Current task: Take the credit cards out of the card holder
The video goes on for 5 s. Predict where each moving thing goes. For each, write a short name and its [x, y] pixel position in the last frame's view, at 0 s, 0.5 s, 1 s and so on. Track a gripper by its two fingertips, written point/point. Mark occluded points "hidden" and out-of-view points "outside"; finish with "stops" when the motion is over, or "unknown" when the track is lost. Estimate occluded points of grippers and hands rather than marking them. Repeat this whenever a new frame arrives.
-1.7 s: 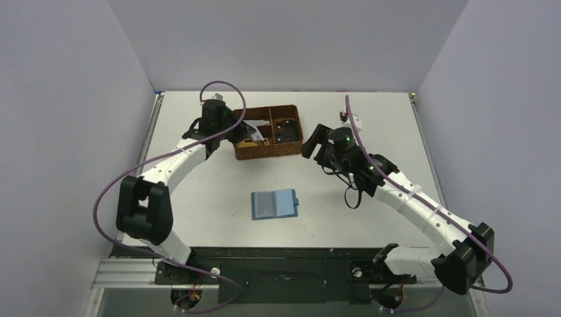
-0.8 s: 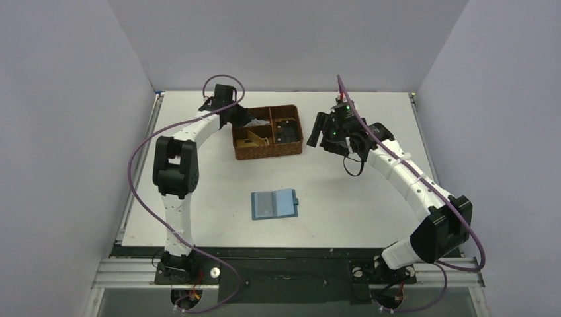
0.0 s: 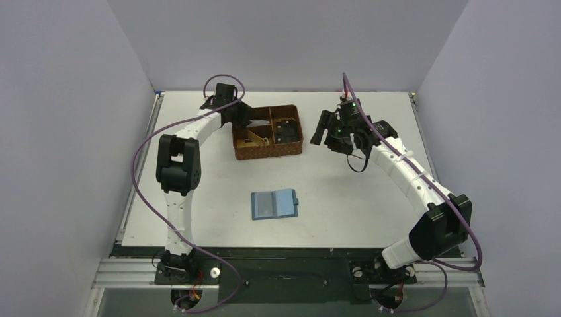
robot's left gripper: [252, 120]/[255, 113] [250, 117]/[255, 108] [249, 111]/[255, 102] [252, 129]/[260, 120] [250, 167]/[260, 161] [241, 197]/[251, 192] [227, 195]/[237, 189] stops
robot's right gripper: [312, 141]/[329, 147] [311, 142]/[328, 148] [311, 143]/[328, 149] [312, 153]/[329, 159] [301, 170]/[318, 174] [274, 189]/[290, 190] [255, 192]/[271, 192] [260, 201]/[274, 199] [262, 204]/[272, 202] [261, 204]/[270, 203] [268, 202]/[268, 202]

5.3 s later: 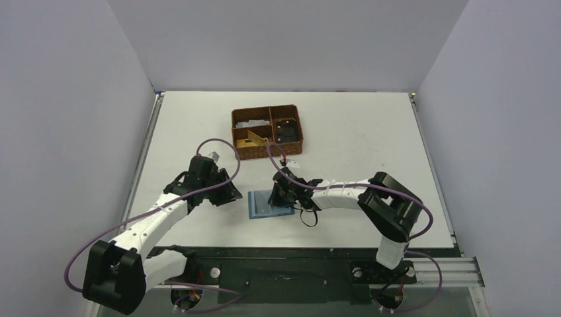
robot's left gripper: [237, 198]/[241, 196] [252, 201]/[252, 201] [254, 203]/[254, 203] [258, 203]/[258, 203] [264, 204]/[264, 204] [266, 204]/[266, 204] [269, 204]/[269, 204] [279, 199]/[279, 199] [286, 202]/[286, 202] [284, 200]/[284, 200] [272, 191]/[274, 190]
robot's right gripper: [269, 202]/[269, 202] [267, 203]/[267, 203] [267, 204]/[267, 204] [268, 203]/[268, 203] [268, 203]/[268, 203] [268, 199]/[272, 201] [276, 192]/[284, 195] [286, 188]/[295, 191] [296, 189]/[305, 192] [297, 190]/[306, 193] [285, 190]/[298, 193]

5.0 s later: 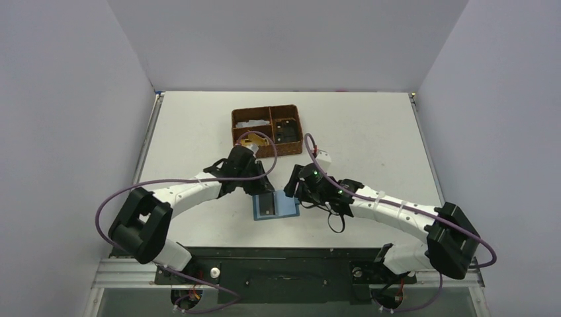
black card: [266, 204] [266, 204] [267, 204] [269, 204] [272, 203] [273, 200] [273, 200] [274, 200] [275, 200] stops
robot's left gripper: [271, 190]/[274, 189] [254, 197]/[260, 194] [254, 202]/[258, 201] [259, 205]/[260, 205] [263, 203]/[263, 203] stops
robot's right gripper: [285, 190]/[298, 193] [266, 195]/[279, 197] [262, 197]/[272, 199] [265, 199]/[275, 201] [267, 198]/[277, 201] [272, 195]/[280, 199] [278, 198]/[280, 199] [280, 199]/[280, 199] [281, 200]/[281, 200] stops

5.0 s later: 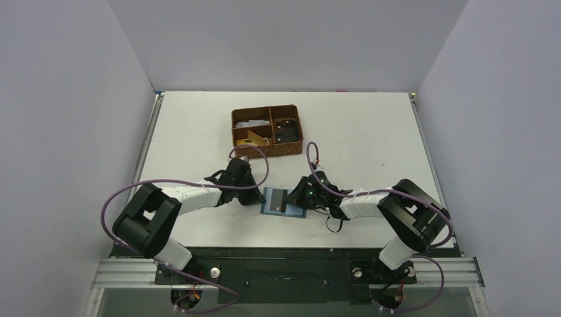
black card: [279, 201] [285, 201] [288, 201] [290, 200] [282, 189] [276, 181] [277, 167] [278, 153] [278, 137] [283, 131] [286, 132]
robot's left gripper: [264, 201]/[264, 201] [264, 200]/[264, 200] [263, 201]/[263, 201] [260, 202]/[264, 200] [267, 187]/[273, 183] [272, 183]/[277, 179] [277, 179]/[277, 179] [277, 168]/[277, 168] [282, 138]/[282, 138] [283, 130]/[283, 130] [281, 130]/[286, 126]
robot's right gripper: [285, 200]/[285, 200] [291, 200]/[291, 200] [295, 199]/[295, 199] [295, 199]/[295, 199] [288, 187]/[288, 187] [282, 180]/[282, 180] [281, 180]/[282, 181] [295, 171]/[308, 180] [320, 175]/[335, 184] [326, 178]/[342, 188] [325, 179]/[341, 189]

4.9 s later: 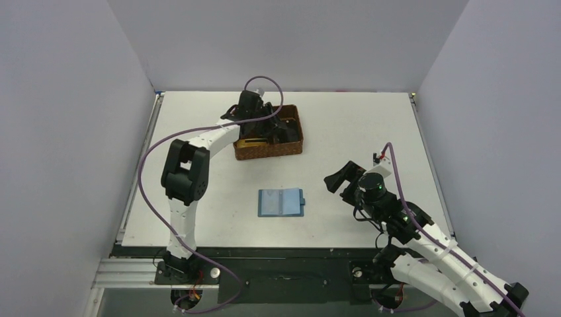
robot's left gripper: [281, 130]/[286, 127] [276, 131]/[284, 127] [249, 155]/[259, 151] [231, 191]/[242, 187] [231, 198]/[243, 194] [232, 198]/[245, 193] [233, 198]/[245, 193] [238, 199]/[250, 194] [249, 203]/[256, 200] [255, 207]/[262, 204] [260, 210]/[264, 207]
robot's right gripper: [325, 179]/[341, 189] [321, 182]/[338, 190] [293, 183]/[312, 188] [267, 194]/[286, 195] [264, 202]/[279, 201] [266, 204]/[278, 204] [268, 205]/[275, 204] [271, 204]/[271, 204] [268, 207]/[268, 207] stops

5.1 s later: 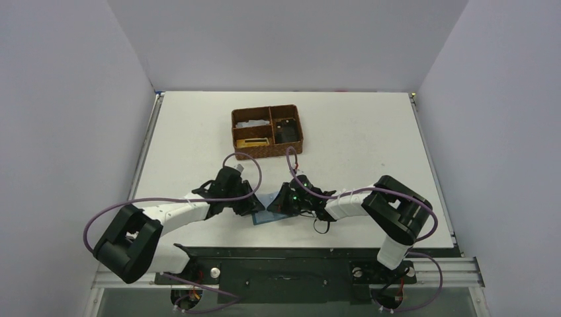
blue card holder: [274, 207] [271, 206] [269, 205] [274, 203] [275, 202] [277, 201] [280, 201] [283, 201] stops
robot's left gripper: [262, 209]/[264, 208] [263, 209]/[263, 209] [269, 199]/[269, 199] [278, 199]/[279, 199] [284, 193]/[290, 191] [289, 189]/[298, 186] [300, 195]/[309, 193] [297, 201]/[307, 199] [287, 195]/[297, 193] [267, 195]/[275, 193] [266, 200]/[269, 200]
robot's right gripper: [267, 209]/[267, 209] [268, 201]/[275, 203] [281, 194]/[290, 196] [289, 193]/[299, 195] [294, 192]/[304, 194] [297, 192]/[307, 194] [300, 192]/[310, 195] [300, 193]/[311, 195] [300, 194]/[310, 196] [286, 196]/[294, 197] [278, 196]/[285, 197]

